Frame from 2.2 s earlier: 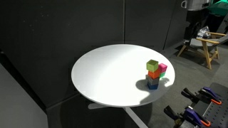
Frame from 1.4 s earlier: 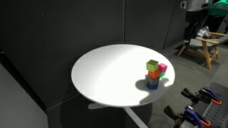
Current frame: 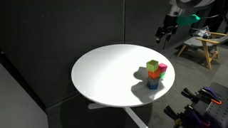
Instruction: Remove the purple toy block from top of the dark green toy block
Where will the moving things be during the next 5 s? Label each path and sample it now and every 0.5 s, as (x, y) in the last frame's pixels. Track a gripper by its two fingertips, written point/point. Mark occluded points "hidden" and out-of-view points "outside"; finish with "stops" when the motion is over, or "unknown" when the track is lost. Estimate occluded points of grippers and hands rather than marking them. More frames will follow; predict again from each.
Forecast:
gripper: (168, 41)/(158, 43) (163, 45)/(153, 47) (164, 48)/(154, 51) (165, 50)/(155, 53) (164, 52)/(155, 55) (164, 55)/(155, 58) (165, 57)/(156, 60) (166, 58)/(158, 61) stops

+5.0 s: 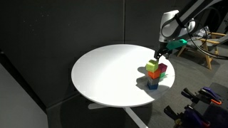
purple toy block: (162, 68) (162, 68) (162, 68) (162, 68) (162, 68) (162, 68) (163, 66) (164, 62) (164, 59) (166, 56) (168, 55)
gripper: (167, 59)/(158, 62) (167, 60)/(158, 63) (167, 62)/(158, 66) (167, 63)/(158, 67) (167, 64)/(158, 68) (166, 66)/(159, 69) (164, 66)/(159, 68) (164, 62)/(160, 65) (166, 58)/(162, 61) (168, 55)/(164, 57) (170, 54)/(166, 57)

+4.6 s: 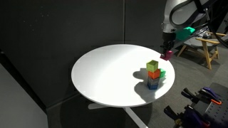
purple toy block: (166, 55) (168, 54) (167, 55) (161, 58) (156, 61) hidden hidden hidden (150, 69) (149, 69) (148, 71)
gripper: (168, 55)/(164, 57) (170, 54)/(167, 57) (168, 54)/(165, 57) (162, 57)/(159, 60) (156, 60)/(154, 63) (153, 62)/(151, 65) (152, 63)/(149, 66) (152, 65)/(149, 68) (152, 66)/(149, 68) (152, 64)/(148, 69) (154, 63)/(149, 68)

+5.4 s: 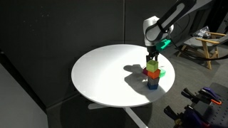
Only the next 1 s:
gripper: (157, 60)/(151, 65) (162, 57)/(155, 62) (168, 54)/(161, 59)

